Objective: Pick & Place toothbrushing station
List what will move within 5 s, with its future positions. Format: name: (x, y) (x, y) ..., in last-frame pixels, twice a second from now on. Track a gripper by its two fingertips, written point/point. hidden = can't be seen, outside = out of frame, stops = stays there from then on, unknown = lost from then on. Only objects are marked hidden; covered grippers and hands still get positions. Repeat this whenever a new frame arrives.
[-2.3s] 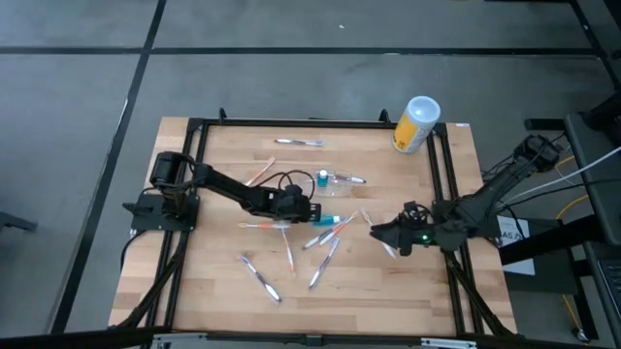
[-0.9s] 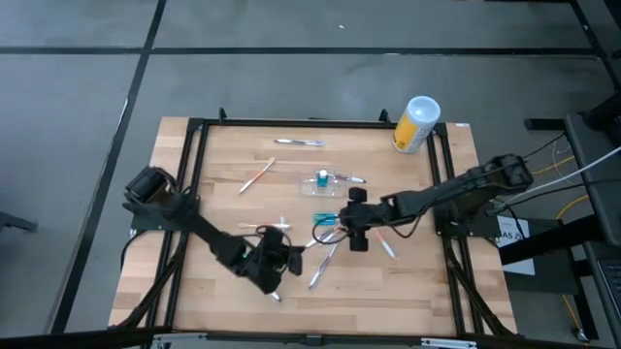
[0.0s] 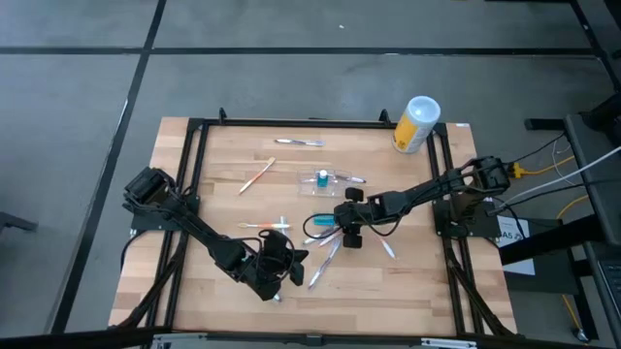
teal toothpaste tube: (329, 220) (328, 229) (328, 238) (327, 247) (329, 238) (319, 235) (307, 233) (302, 234) (299, 234) (296, 234) (289, 230)
robot's left gripper: (308, 252)/(308, 252) (306, 248)/(306, 248) (303, 245)/(303, 245) (310, 236)/(312, 239) (296, 235)/(301, 244) (309, 238)/(311, 249) (317, 240)/(317, 250) (309, 229)/(309, 238) (306, 225)/(305, 234) (306, 224)/(306, 231) (299, 219)/(301, 226)
robot's right gripper: (339, 225)/(340, 216) (340, 228)/(340, 222) (340, 233)/(340, 228) (342, 251)/(341, 244) (345, 243)/(345, 237) (330, 241)/(330, 235) (317, 239)/(317, 233) (313, 239)/(314, 234) (308, 236)/(309, 230) (306, 237)/(307, 231) (299, 240)/(300, 232)

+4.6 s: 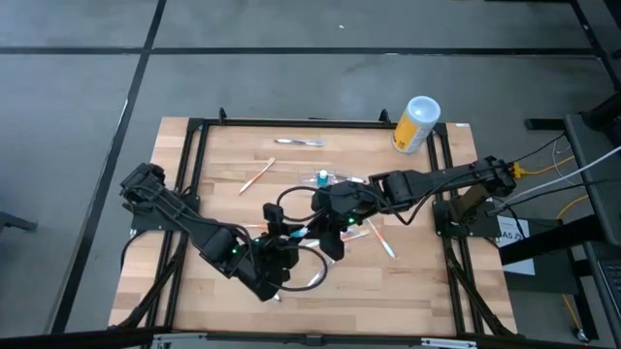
teal toothpaste tube: (295, 234) (288, 230) (282, 223) (274, 219) (258, 230) (238, 258) (245, 283) (275, 233) (293, 191) (301, 192) (310, 193)
robot's left gripper: (305, 223)/(306, 230) (298, 218)/(301, 224) (293, 212)/(298, 218) (279, 205)/(284, 210) (268, 209)/(273, 215) (241, 231)/(244, 238) (256, 282)/(256, 294) (298, 228)/(299, 238) (306, 162)/(306, 170) (315, 158)/(317, 164) (316, 184)/(319, 190)
robot's right gripper: (304, 238)/(305, 232) (300, 238)/(300, 230) (296, 239)/(295, 227) (320, 258)/(318, 245) (332, 257)/(329, 244) (344, 253)/(340, 239) (356, 265)/(349, 250) (391, 284)/(385, 267) (399, 271)/(397, 255) (389, 246)/(391, 233) (371, 231)/(375, 220)

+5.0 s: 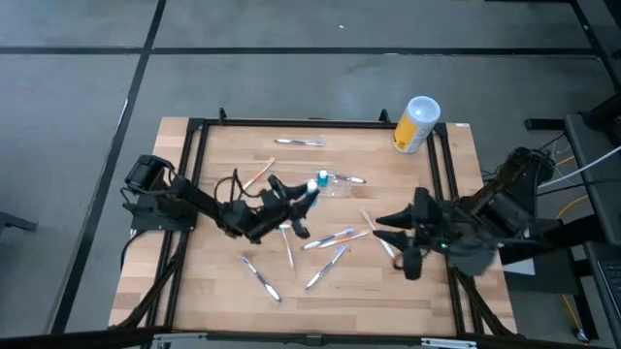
teal toothpaste tube: (310, 193) (323, 207) (327, 216) (328, 222) stops
robot's left gripper: (316, 184)/(319, 190) (329, 197)/(333, 203) (334, 208)/(337, 214) (337, 216)/(339, 222) stops
robot's right gripper: (371, 231)/(375, 220) (355, 225)/(359, 219) (351, 216)/(355, 209) (341, 217)/(345, 211) (335, 225)/(339, 218) stops

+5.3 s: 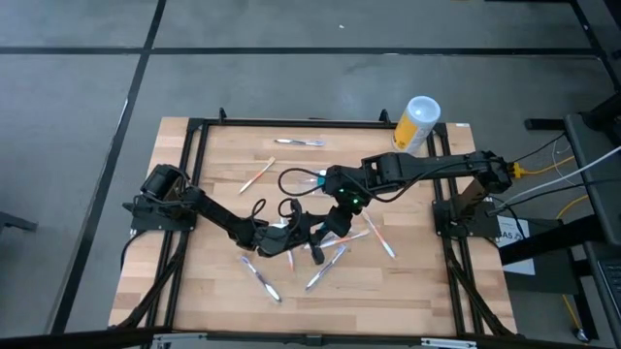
teal toothpaste tube: (325, 225) (324, 224) (321, 222) (322, 216) (324, 212) (325, 213) (323, 220) (308, 231) (291, 221) (292, 221) hidden
robot's left gripper: (334, 216)/(337, 222) (333, 216)/(336, 221) (328, 210)/(333, 217) (317, 209)/(325, 218) (315, 222)/(323, 232) (316, 213)/(323, 223) (321, 216)/(327, 225) (313, 219)/(319, 228) (288, 224)/(295, 228) (288, 214)/(298, 215) (286, 209)/(298, 211)
robot's right gripper: (330, 223)/(334, 217) (330, 223)/(334, 217) (330, 222)/(333, 217) (330, 218)/(333, 214) (333, 206)/(335, 202) (333, 209)/(336, 205) (330, 208)/(332, 205) (331, 207)/(331, 206) (332, 216)/(335, 210) (332, 219)/(335, 212) (331, 228)/(334, 221)

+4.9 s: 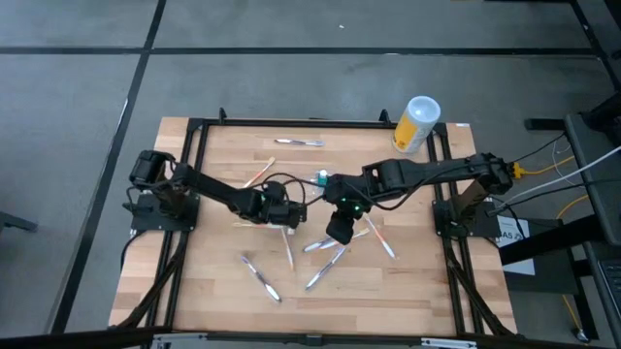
robot's left gripper: (285, 208)/(298, 208) (287, 212)/(299, 214) (287, 213)/(299, 213) (290, 212)/(299, 212) (295, 212)/(301, 212) (303, 212)/(308, 211) (303, 193)/(306, 191) (302, 193)/(305, 191) (297, 191)/(299, 189) (296, 186)/(297, 185) (296, 184)/(297, 182)
robot's right gripper: (331, 226)/(334, 219) (332, 232)/(335, 225) (332, 233)/(335, 226) (332, 233)/(335, 226) (332, 233)/(335, 226) (333, 232)/(336, 225) (321, 231)/(324, 224) (316, 221)/(320, 214) (313, 215)/(317, 210) (309, 213)/(313, 208) (306, 211)/(309, 206)

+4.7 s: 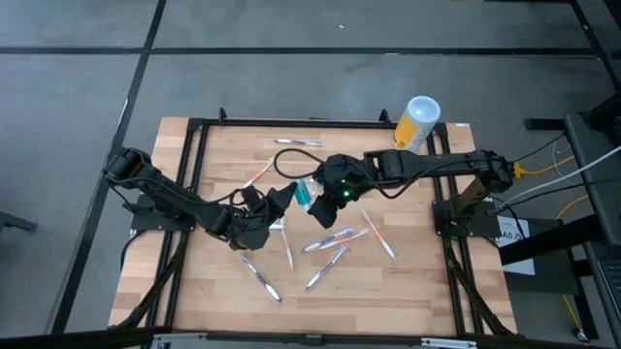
teal toothpaste tube: (303, 196) (301, 193) (302, 192) (303, 190) (301, 194) (305, 223) (308, 242) (309, 245) (307, 244) (307, 243) (296, 229)
robot's left gripper: (295, 185)/(296, 183) (296, 183)/(298, 181) (296, 182)/(297, 181) (298, 178)/(299, 177) (284, 165)/(286, 164) (291, 205)/(294, 209) (287, 224)/(291, 229) (303, 232)/(305, 237) (303, 235)/(305, 239) (304, 235)/(305, 237) (293, 220)/(293, 222)
robot's right gripper: (309, 212)/(312, 207) (303, 210)/(307, 205) (301, 209)/(307, 202) (301, 209)/(306, 204) (303, 219)/(306, 214) (312, 239)/(314, 234) (318, 264)/(319, 259) (315, 262)/(317, 256) (313, 261)/(315, 255) (313, 260)/(315, 254) (304, 262)/(306, 253)

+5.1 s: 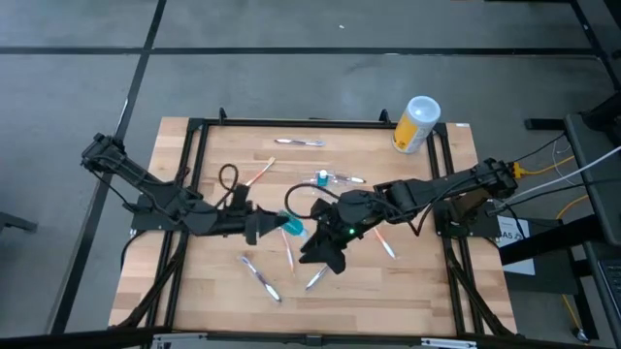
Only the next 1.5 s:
teal toothpaste tube: (293, 225) (286, 222) (280, 218) (276, 216)
robot's left gripper: (288, 216)/(289, 218) (260, 207)/(261, 205) (267, 215)/(266, 213) (266, 214)/(265, 213)
robot's right gripper: (299, 261)/(301, 251) (303, 245)/(304, 228) (290, 235)/(292, 218) (288, 226)/(291, 209)

